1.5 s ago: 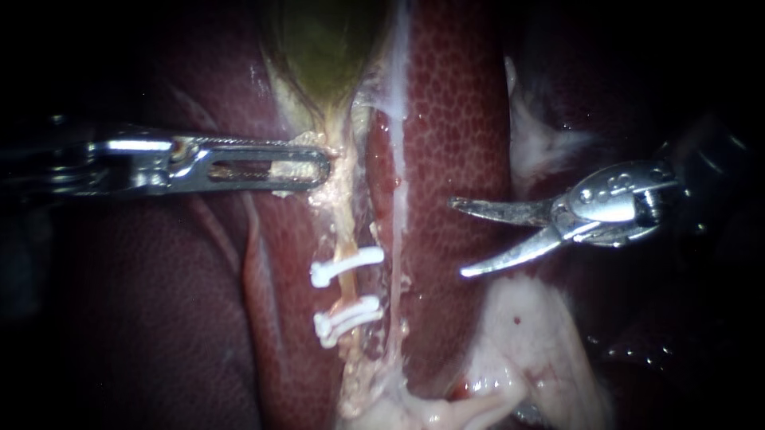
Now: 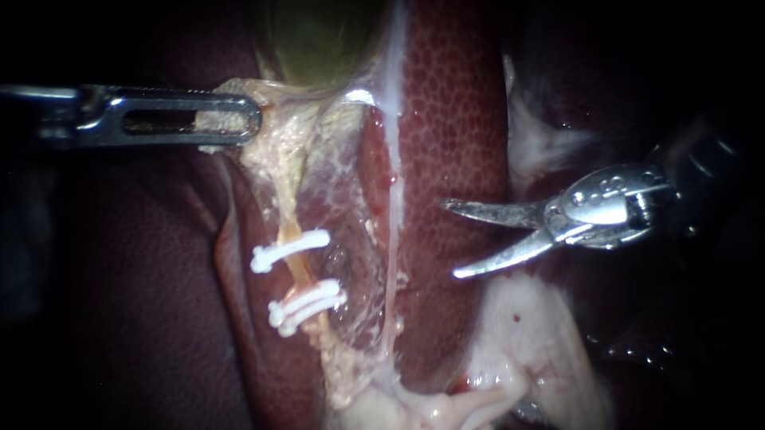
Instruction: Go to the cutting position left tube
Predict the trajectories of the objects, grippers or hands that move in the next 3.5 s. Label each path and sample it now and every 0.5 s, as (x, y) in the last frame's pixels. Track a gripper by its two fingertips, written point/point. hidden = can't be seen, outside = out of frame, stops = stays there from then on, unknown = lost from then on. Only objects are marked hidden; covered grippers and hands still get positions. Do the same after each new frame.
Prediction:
left gripper: (259, 123)/(257, 111) (262, 126)/(259, 114) (265, 128)/(262, 116) (267, 129)/(264, 117) (269, 130)/(267, 118) stops
right gripper: (442, 204)/(454, 275) (364, 242)/(369, 306) (316, 261)/(314, 319) (300, 265)/(293, 322) (270, 271)/(257, 324) (237, 270)/(229, 320) (220, 267)/(215, 320) (219, 268)/(214, 320)

